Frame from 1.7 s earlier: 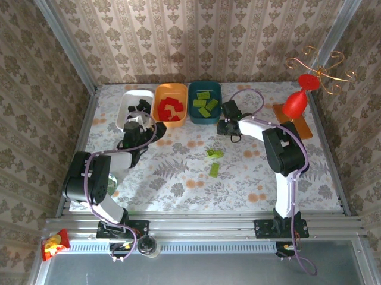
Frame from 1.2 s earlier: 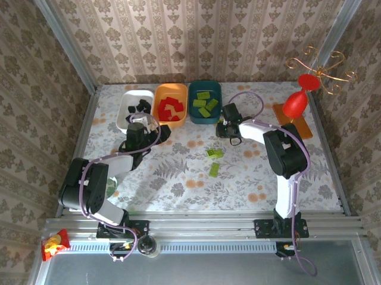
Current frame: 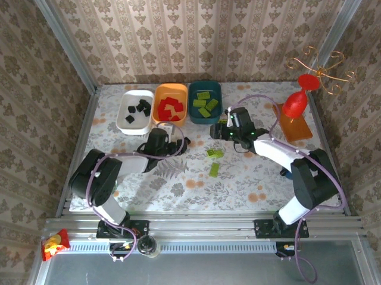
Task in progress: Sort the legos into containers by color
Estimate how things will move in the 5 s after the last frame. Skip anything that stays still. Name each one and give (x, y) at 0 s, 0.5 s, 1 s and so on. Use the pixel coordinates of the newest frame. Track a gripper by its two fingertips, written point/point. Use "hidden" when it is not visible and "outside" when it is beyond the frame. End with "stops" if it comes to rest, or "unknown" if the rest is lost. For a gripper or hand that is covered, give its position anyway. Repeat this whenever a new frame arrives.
robot's left gripper: (170, 140)/(184, 142) (181, 139)/(192, 143) (179, 140)/(184, 142) (137, 111)/(144, 109) (127, 111)/(139, 108) (139, 123)/(154, 120) (138, 130)/(152, 127) (139, 130)/(154, 127) (145, 127)/(160, 126) (153, 127)/(169, 127) (162, 134)/(178, 136)
robot's right gripper: (212, 130)/(225, 131) (214, 133)/(228, 134) (215, 134)/(228, 135) (212, 134)/(226, 136) (215, 139)/(229, 140) (197, 148)/(211, 143) (202, 154)/(212, 150) (203, 155)/(209, 152) (201, 128)/(207, 127) (202, 100)/(209, 101) (210, 108)/(224, 108)

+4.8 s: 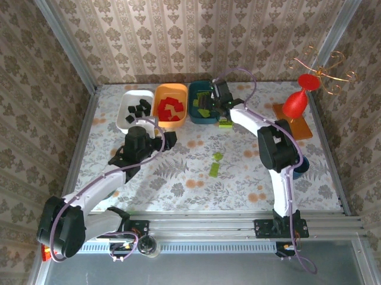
robot's left gripper: (158, 131)/(174, 132) (172, 137)/(188, 141) stops
robot's right gripper: (202, 101)/(213, 102) (222, 121)/(239, 121) (221, 129)/(238, 129) (220, 126)/(234, 126) (223, 126)/(234, 126) (227, 125)/(239, 126) (226, 122)/(238, 123) (223, 121)/(236, 123) (228, 117)/(239, 120) (230, 117)/(243, 121) (227, 114)/(241, 119)

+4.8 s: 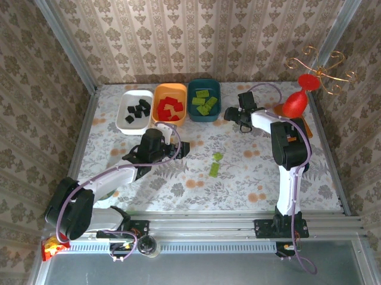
green lego brick: hidden hidden hidden (235, 114) (235, 113) hidden (209, 106) (211, 106) (211, 106) hidden hidden
robot's left gripper: (173, 140)/(188, 144) (173, 140)/(188, 144) (173, 140)/(188, 144) (173, 140)/(188, 144) (170, 138)/(185, 142) (167, 137)/(183, 140) (169, 137)/(184, 141) (177, 140)/(191, 147) (183, 148)/(194, 157) (183, 148)/(194, 157) (162, 140)/(177, 145)
robot's right gripper: (228, 116)/(242, 120) (228, 114)/(242, 119) (231, 114)/(246, 118) (232, 113)/(246, 116) (234, 115)/(245, 118) (211, 97)/(223, 98) (206, 99)/(221, 100) (212, 146)/(229, 144) (212, 160)/(224, 156) (215, 155)/(221, 153) (207, 113)/(213, 113)

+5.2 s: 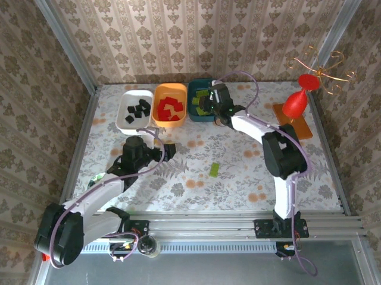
green lego brick: (214, 170) (214, 170) (214, 170) (214, 170) hidden hidden hidden hidden hidden hidden (199, 108)
robot's left gripper: (157, 140)/(174, 143) (155, 139)/(172, 143) (166, 140)/(181, 147) (168, 141)/(182, 149) (168, 140)/(182, 148) (168, 140)/(182, 148) (168, 140)/(182, 148) (168, 137)/(182, 143) (166, 131)/(182, 134) (163, 131)/(179, 134) (135, 129)/(155, 128)
robot's right gripper: (203, 100)/(209, 100) (197, 93)/(207, 95) (206, 129)/(222, 127) (206, 165)/(224, 160) (211, 169)/(226, 166) (219, 169)/(227, 167) (217, 162)/(222, 161) (204, 124)/(210, 124) (194, 107)/(199, 107) (193, 94)/(204, 95) (204, 102)/(220, 100)

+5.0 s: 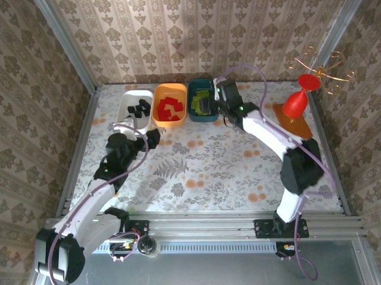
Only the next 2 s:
robot's left gripper: (136, 129)/(156, 128) (102, 131)/(125, 125) (101, 142)/(123, 137) (110, 140)/(130, 137) (110, 137)/(130, 135)
robot's right gripper: (204, 102)/(220, 100) (248, 132)/(270, 131) (260, 134)/(282, 135) (254, 133)/(276, 133) (256, 133)/(277, 133)

